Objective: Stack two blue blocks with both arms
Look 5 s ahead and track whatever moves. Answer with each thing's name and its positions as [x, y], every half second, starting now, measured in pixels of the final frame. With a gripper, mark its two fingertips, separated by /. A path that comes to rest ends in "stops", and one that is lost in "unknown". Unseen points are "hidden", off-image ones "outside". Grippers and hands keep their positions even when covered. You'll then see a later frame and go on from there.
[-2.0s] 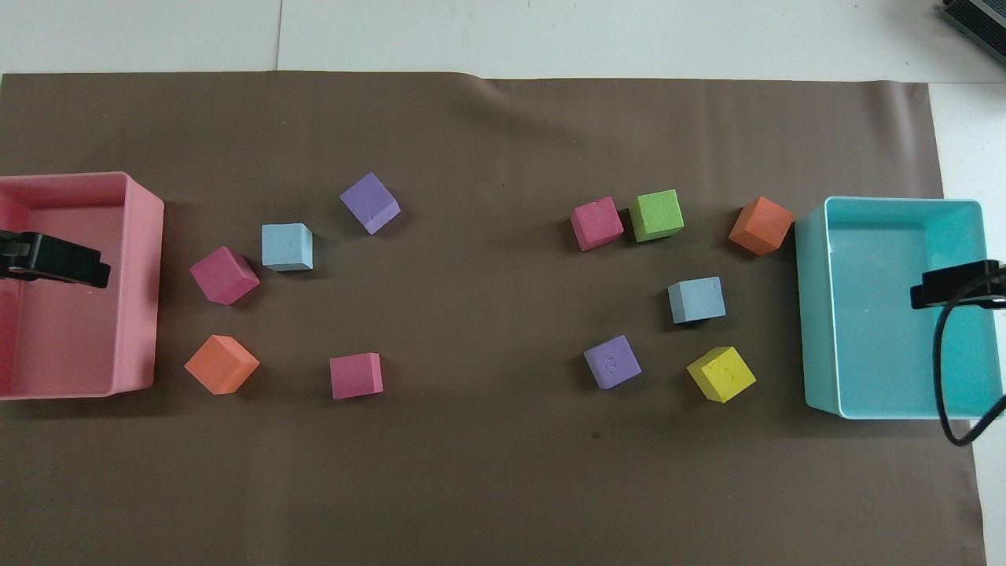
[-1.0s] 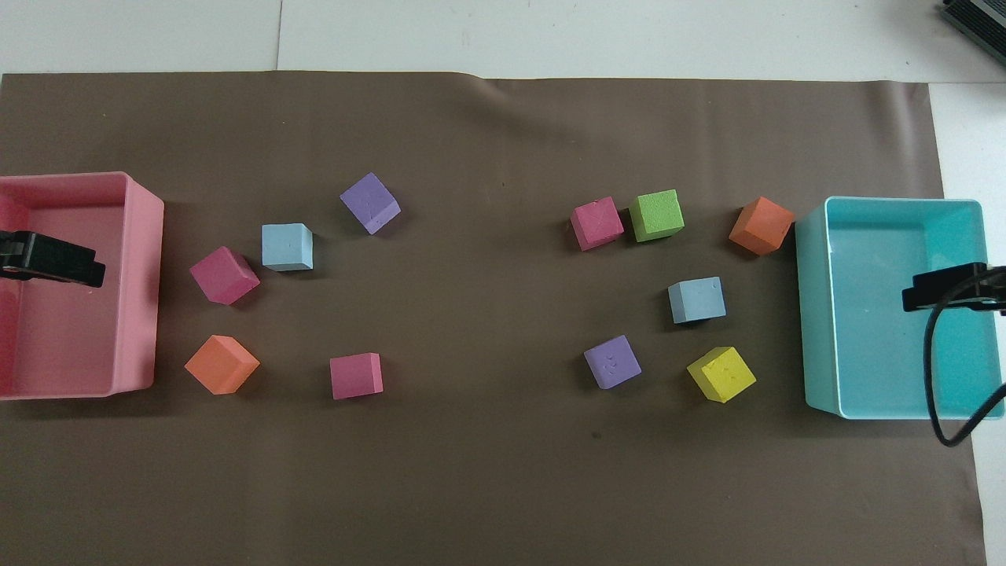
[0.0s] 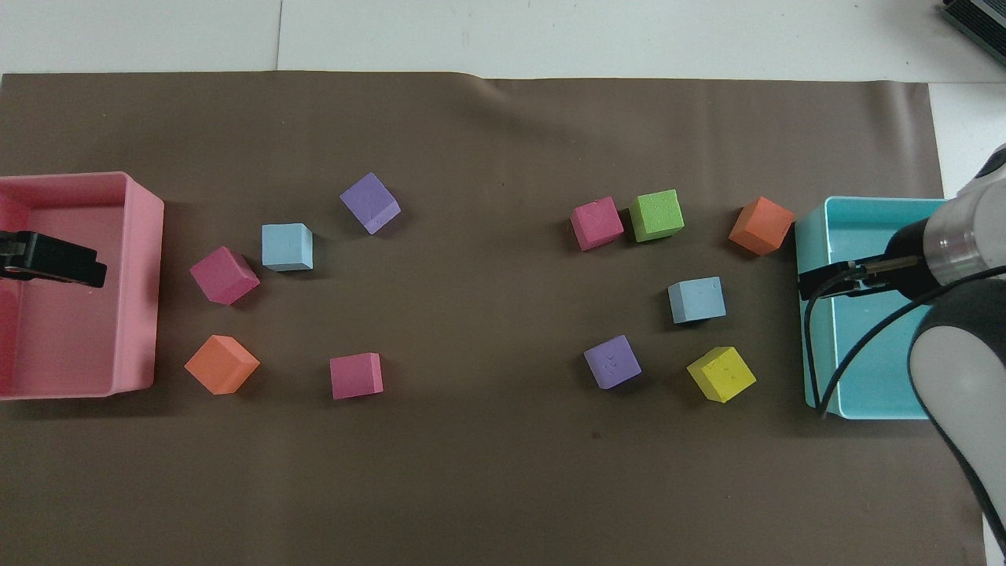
light blue block: [696, 299] [696, 299] [696, 299] [696, 299] [696, 299] [696, 299] [698, 296] [704, 281] [644, 264] hidden hidden
robot's right gripper: [882, 279]/[806, 289] [830, 280]/[762, 291] [757, 277]/[700, 291] [740, 293]/[686, 308] [725, 297]/[674, 310] [721, 299]/[674, 311] [713, 299]/[680, 308] [726, 284]/[689, 292] [650, 274]/[609, 277] [566, 289]/[527, 289] [516, 302]/[480, 304]

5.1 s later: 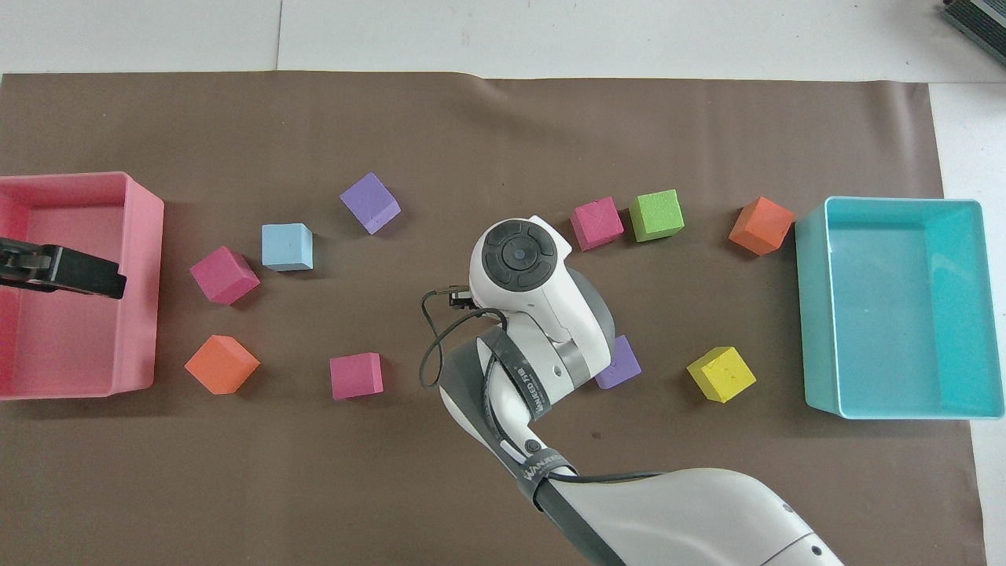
robot's left gripper: [119, 290]/[26, 282] [121, 290]/[28, 282] [121, 289]/[28, 281] [124, 282]/[31, 274] [167, 258]/[82, 252] [243, 237]/[171, 234] [295, 233]/[232, 233] [314, 235]/[255, 235] [309, 239]/[252, 243] [304, 239]/[249, 244] [312, 241]/[257, 246]
robot's right gripper: [517, 301]/[481, 303] [521, 309]/[486, 310] [526, 308]/[480, 310] [541, 282]/[482, 283] [656, 266]/[587, 266] [799, 279]/[722, 277] [899, 293]/[817, 286] [979, 291]/[889, 281] [998, 288]/[904, 285] outside/[925, 284] outside/[922, 284]

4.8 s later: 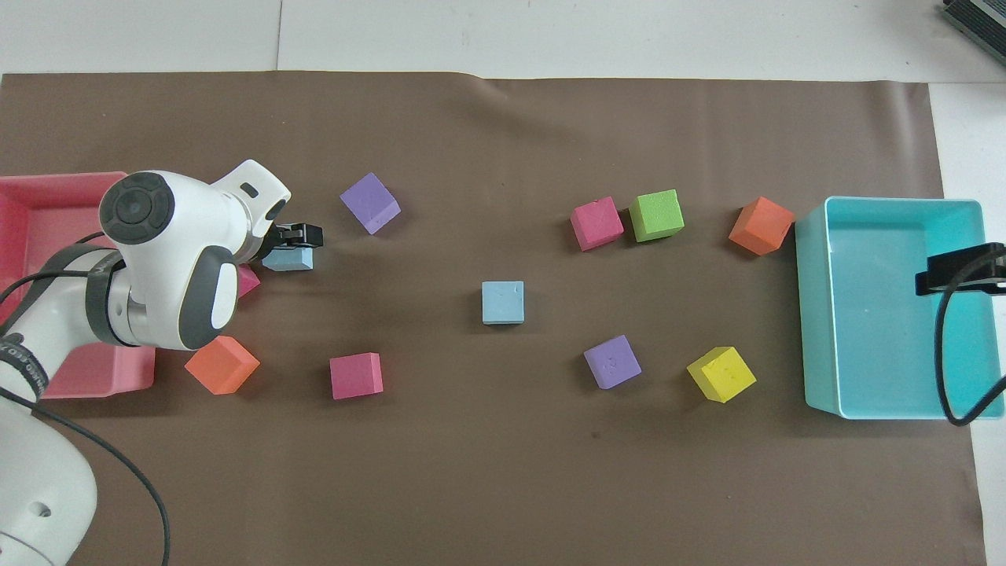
light blue block: [288, 247] [288, 247] [287, 247] [281, 242] [307, 248] [410, 265] hidden hidden hidden hidden hidden
robot's left gripper: [312, 241]/[257, 245] [315, 249]/[265, 252] [311, 246]/[272, 248] [298, 243]/[263, 242] [328, 248]/[289, 246] [428, 261]/[388, 260] [505, 288]/[467, 289] [526, 287]/[489, 289] stops

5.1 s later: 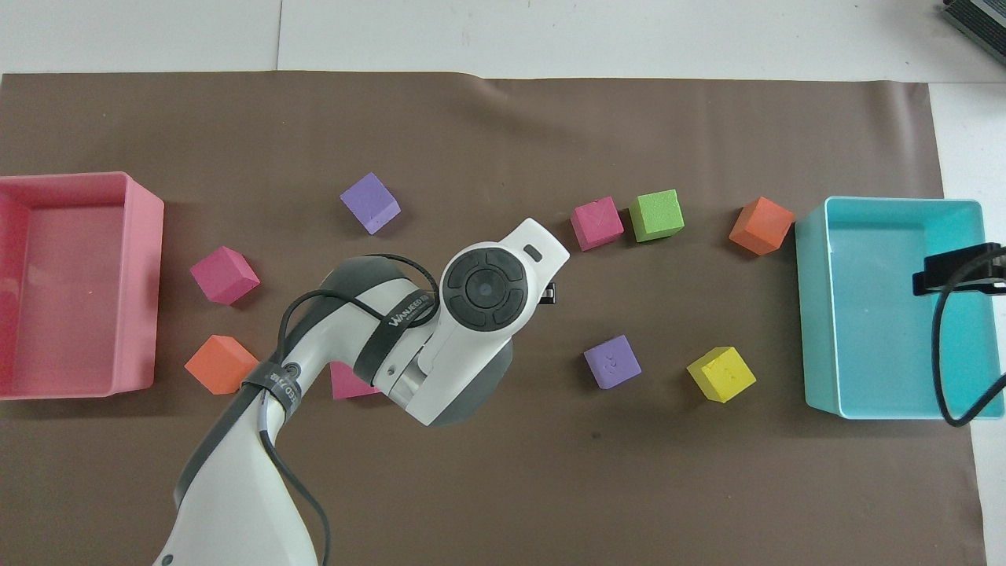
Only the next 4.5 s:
robot's left gripper: [522, 293]/[486, 295] [520, 292]/[484, 294] [521, 294]/[485, 295] [528, 294]/[478, 296] [534, 295]/[474, 297] [510, 305]/[444, 308] [394, 289]/[323, 289] [268, 272]/[195, 260] [138, 261]/[52, 248] [101, 262]/[7, 249]

